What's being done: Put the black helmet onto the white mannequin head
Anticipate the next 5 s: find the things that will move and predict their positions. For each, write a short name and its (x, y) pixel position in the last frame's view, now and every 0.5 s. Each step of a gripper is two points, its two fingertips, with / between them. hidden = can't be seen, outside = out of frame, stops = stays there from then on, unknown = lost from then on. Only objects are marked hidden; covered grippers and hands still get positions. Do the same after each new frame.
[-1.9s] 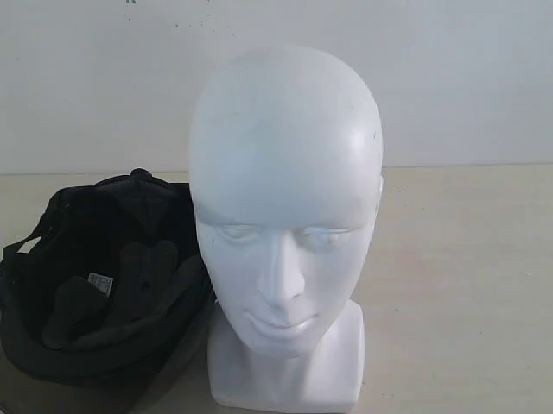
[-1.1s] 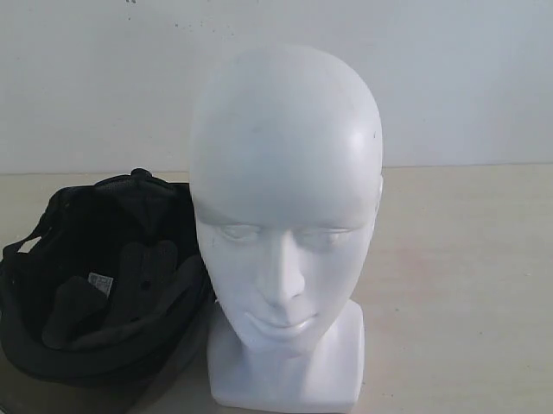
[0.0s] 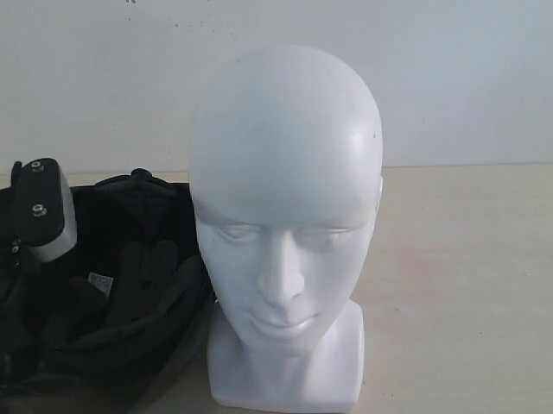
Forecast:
black helmet with tinted visor: (104, 292) (104, 292) (97, 293) (87, 306) (89, 316) (86, 317) (86, 326) (86, 330) stops
left gripper: (59, 323)/(67, 384) (104, 341)/(97, 395) (107, 346)/(97, 396) (72, 358)/(60, 407) (60, 362)/(48, 411) (62, 362)/(48, 411) (64, 362)/(41, 410) (88, 367)/(67, 409) (118, 373)/(102, 408) (119, 378)/(111, 409) (113, 377)/(116, 407)

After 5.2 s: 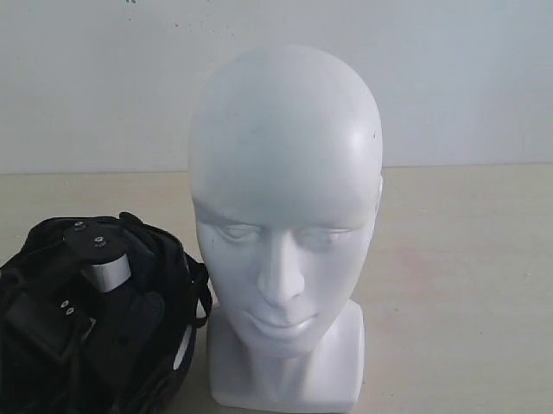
black helmet with tinted visor: (92, 331) (96, 333) (97, 328) (78, 307) (54, 224) (50, 95) (91, 30) (186, 3) (218, 0) (207, 0) hidden
left gripper: (114, 375)/(121, 405) (118, 362)/(132, 393) (118, 356)/(141, 372) (103, 313)/(126, 324) (86, 254)/(108, 267) outside outside outside outside outside outside

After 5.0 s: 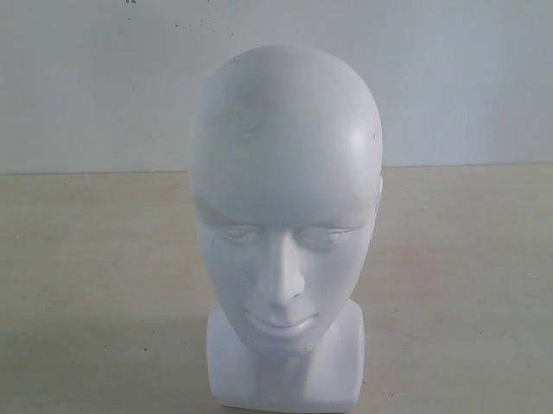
black helmet with tinted visor: hidden hidden hidden hidden hidden hidden (518, 4) (460, 19) (414, 32) (410, 49) (403, 73)

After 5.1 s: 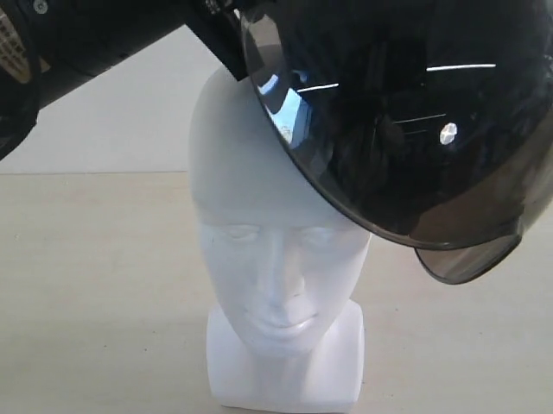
black helmet with tinted visor: (402, 78) (378, 79) (364, 95) (350, 98) (338, 97) (332, 100) (327, 103) (324, 109) (324, 119) (308, 121) (305, 140)
left gripper: (298, 0)/(289, 47) (270, 0)/(261, 47) (253, 0)/(241, 58) (235, 0)/(222, 60) (220, 0)/(206, 61) (217, 0)/(202, 66) (214, 0)/(197, 71) (213, 2)/(196, 78) (218, 9)/(199, 91) (187, 22)/(171, 103) (184, 47)/(168, 119)

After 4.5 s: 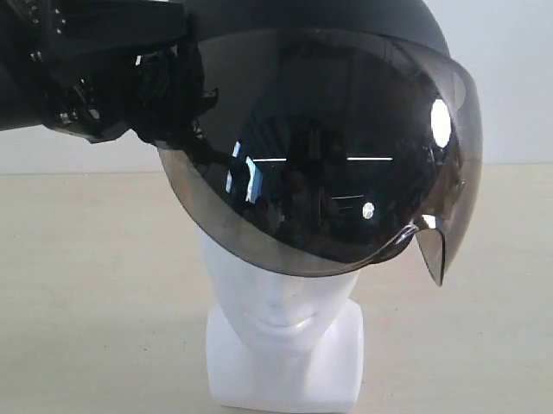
black helmet with tinted visor: (308, 121) (305, 140) (302, 159) (301, 161) (301, 161) (306, 161) (312, 161) (313, 159) (307, 158) (299, 159) (299, 159)
left gripper: (187, 22)/(171, 103) (184, 47)/(168, 119) (182, 72)/(164, 134) (182, 79)/(166, 141) (182, 79)/(166, 141) (176, 86)/(161, 141) (170, 93)/(156, 141) (167, 96)/(155, 142) (161, 120)/(156, 158) (154, 148)/(155, 179) (148, 141)/(141, 174)

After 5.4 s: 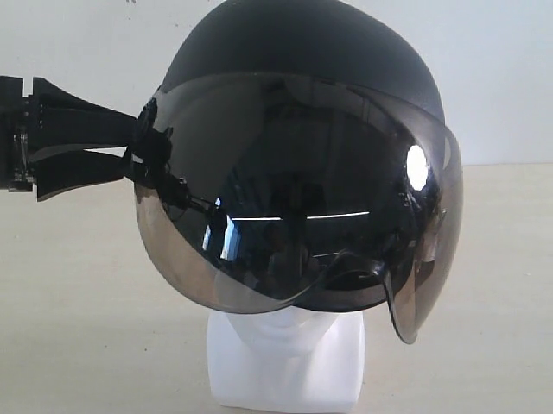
left gripper: (139, 131)/(126, 167) (134, 137)/(121, 172) (107, 134)/(97, 166) (68, 116)/(70, 129) (55, 78)/(60, 95) (64, 41)/(70, 59) (85, 0)/(85, 5) (111, 7)/(112, 18) (132, 29)/(133, 45) (157, 72)/(155, 93) (158, 74)/(156, 95)
right gripper: outside outside outside outside outside outside outside (447, 160)/(453, 176) (442, 122)/(450, 139) (446, 116)/(454, 132) (442, 119)/(449, 140)

